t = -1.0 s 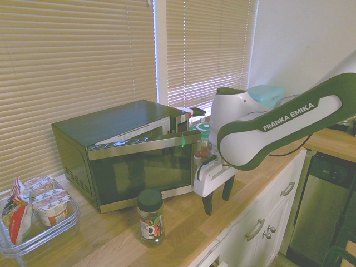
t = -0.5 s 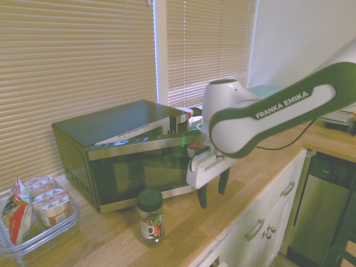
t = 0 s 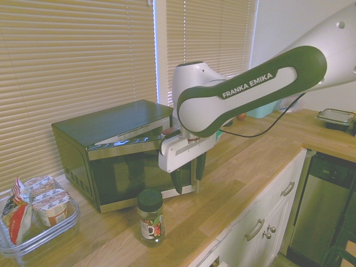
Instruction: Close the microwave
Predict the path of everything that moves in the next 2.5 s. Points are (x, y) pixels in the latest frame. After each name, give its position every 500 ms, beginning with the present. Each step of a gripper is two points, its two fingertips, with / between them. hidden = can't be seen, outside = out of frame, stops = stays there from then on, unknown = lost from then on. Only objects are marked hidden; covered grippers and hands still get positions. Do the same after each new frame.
black microwave door: (146, 171) (146, 170) (142, 166) (136, 163) (133, 161) (133, 161)
white robot gripper: (180, 194)/(199, 180) (165, 181)/(185, 169) (157, 166)/(181, 155) (149, 158)/(173, 150) (146, 156)/(168, 147) (149, 159)/(170, 149)

